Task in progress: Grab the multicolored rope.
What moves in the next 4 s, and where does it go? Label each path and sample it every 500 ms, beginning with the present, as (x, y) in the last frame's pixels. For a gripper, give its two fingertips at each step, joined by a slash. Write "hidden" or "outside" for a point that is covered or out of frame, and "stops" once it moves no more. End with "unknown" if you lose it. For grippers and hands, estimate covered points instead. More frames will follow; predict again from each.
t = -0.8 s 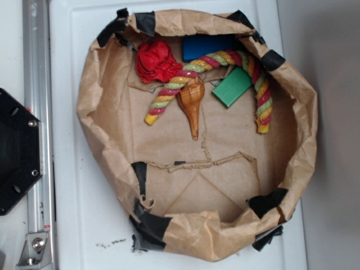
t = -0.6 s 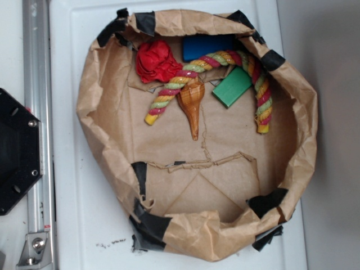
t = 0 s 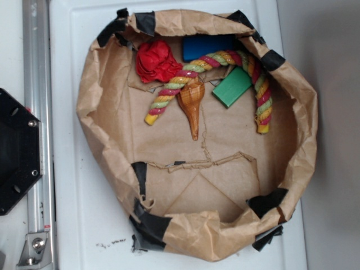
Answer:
multicolored twisted rope: (215, 60) (215, 60) (215, 60) (215, 60) (215, 60) (215, 60) (214, 60) (211, 60) (205, 68)
brown spiral seashell: (192, 103) (192, 103) (192, 103) (192, 103) (192, 103) (192, 103) (192, 103) (189, 103) (183, 105)
black robot gripper: outside outside outside outside (219, 96)/(225, 46) (222, 88)/(227, 43) (222, 83)/(227, 44) (219, 77)/(223, 48) (213, 81)/(217, 60)

